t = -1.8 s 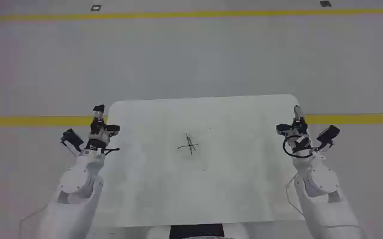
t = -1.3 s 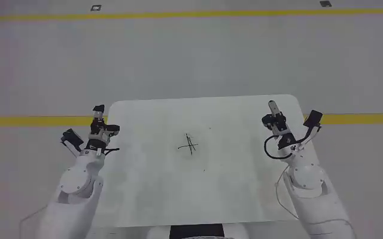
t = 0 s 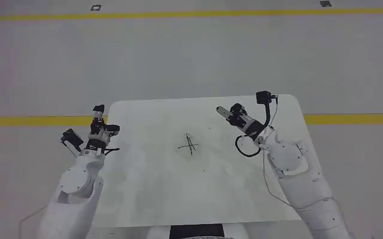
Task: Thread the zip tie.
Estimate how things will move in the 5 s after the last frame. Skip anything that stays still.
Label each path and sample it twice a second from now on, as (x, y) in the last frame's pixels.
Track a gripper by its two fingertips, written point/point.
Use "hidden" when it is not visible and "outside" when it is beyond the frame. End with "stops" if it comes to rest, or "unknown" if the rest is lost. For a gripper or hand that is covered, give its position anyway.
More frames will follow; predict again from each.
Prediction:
robot's right gripper: (216, 108)/(232, 108) (184, 124)/(208, 114) (181, 130)/(205, 116) (181, 149)/(204, 131) (176, 153)/(198, 131) (170, 156)/(194, 136) (166, 157)/(191, 138) (163, 157)/(189, 140) (164, 152)/(191, 139) (166, 150)/(193, 136) (181, 146)/(190, 142)

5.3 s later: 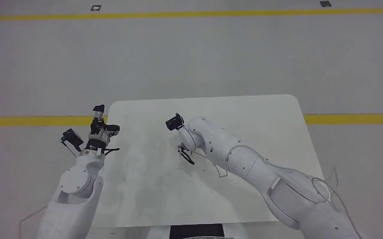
robot's right gripper: (185, 148)/(190, 144) (186, 148)/(190, 145) (186, 148)/(190, 145) (185, 151)/(189, 147) (185, 148)/(186, 147) (185, 150)/(189, 147) (185, 146)/(185, 146) (182, 149)/(193, 142) (187, 146)/(187, 145) (185, 144)/(186, 143) (183, 142)/(183, 141)

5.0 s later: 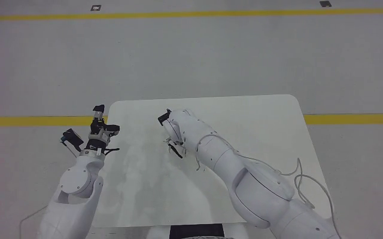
robot's right gripper: (183, 142)/(183, 141) (182, 141)/(183, 141) (184, 146)/(185, 146) (181, 150)/(185, 148) (182, 150)/(183, 150) (180, 151)/(183, 148) (181, 151)/(183, 150) (181, 147)/(181, 147) (180, 147)/(183, 145) (179, 151)/(186, 146) (181, 152)/(185, 148)

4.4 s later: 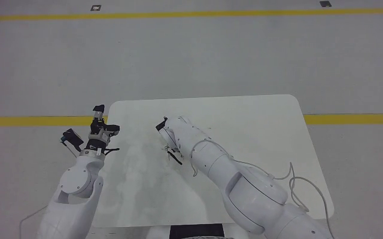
robot's right gripper: (178, 151)/(187, 145) (181, 151)/(186, 148) (179, 151)/(184, 148) (179, 152)/(183, 149) (182, 150)/(182, 150) (177, 145)/(177, 145) (174, 143)/(174, 143) (173, 143)/(173, 142) (175, 146)/(175, 146) (172, 149)/(178, 145) (173, 150)/(177, 147)

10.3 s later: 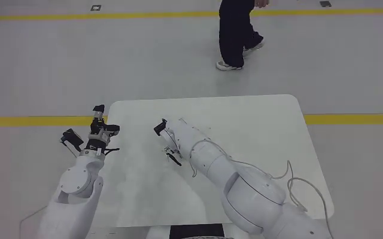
robot's right gripper: (180, 149)/(180, 149) (176, 146)/(176, 146) (174, 147)/(174, 147) (173, 149)/(176, 147) (174, 147)/(178, 144) (176, 148)/(179, 146) (178, 149)/(179, 148) (178, 147)/(178, 147) (174, 145)/(174, 145) (173, 145)/(174, 144) (166, 137)/(166, 137)

